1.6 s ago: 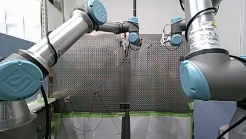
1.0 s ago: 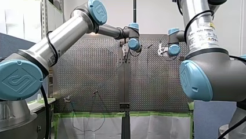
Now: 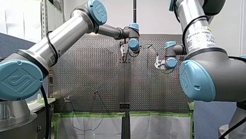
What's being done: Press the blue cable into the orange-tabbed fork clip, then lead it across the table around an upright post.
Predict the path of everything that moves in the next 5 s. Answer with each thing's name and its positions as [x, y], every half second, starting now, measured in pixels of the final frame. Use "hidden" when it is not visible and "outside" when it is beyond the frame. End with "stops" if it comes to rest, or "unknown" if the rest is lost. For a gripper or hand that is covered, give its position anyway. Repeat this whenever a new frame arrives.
blue cable: [108, 83] [112, 83] [116, 83] [122, 86] [125, 87] stops
robot's left gripper: [137, 50] [137, 51] [136, 51] [135, 51] [134, 51] [134, 51] [133, 52] [129, 46] [129, 39] [132, 27] [143, 33]
robot's right gripper: [167, 66] [169, 75] [169, 85] [171, 93] [172, 102] [175, 107] [176, 107] stops

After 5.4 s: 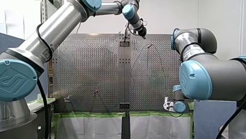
robot's left gripper: [145, 35] [144, 37] [144, 38] [142, 38] [144, 40] [148, 37] [146, 42] [146, 42] [146, 43] [144, 46] [142, 43]

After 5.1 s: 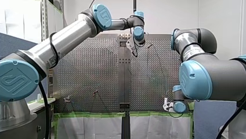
robot's left gripper: [141, 42] [140, 37] [143, 34] [142, 40] [142, 43] [141, 49] [143, 48] [144, 48] [145, 46] [148, 43] [149, 44]

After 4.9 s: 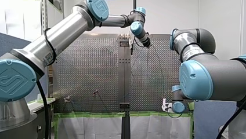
robot's left gripper: [149, 44] [150, 44] [146, 45] [144, 47] [143, 41] [149, 31] [144, 22] [142, 14] [138, 4] [135, 3] [137, 19]

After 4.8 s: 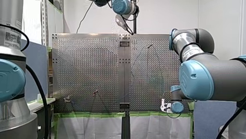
robot's left gripper: [135, 9] [138, 26] [135, 33] [129, 42] [124, 58] [116, 69] [106, 79] [103, 77] stops

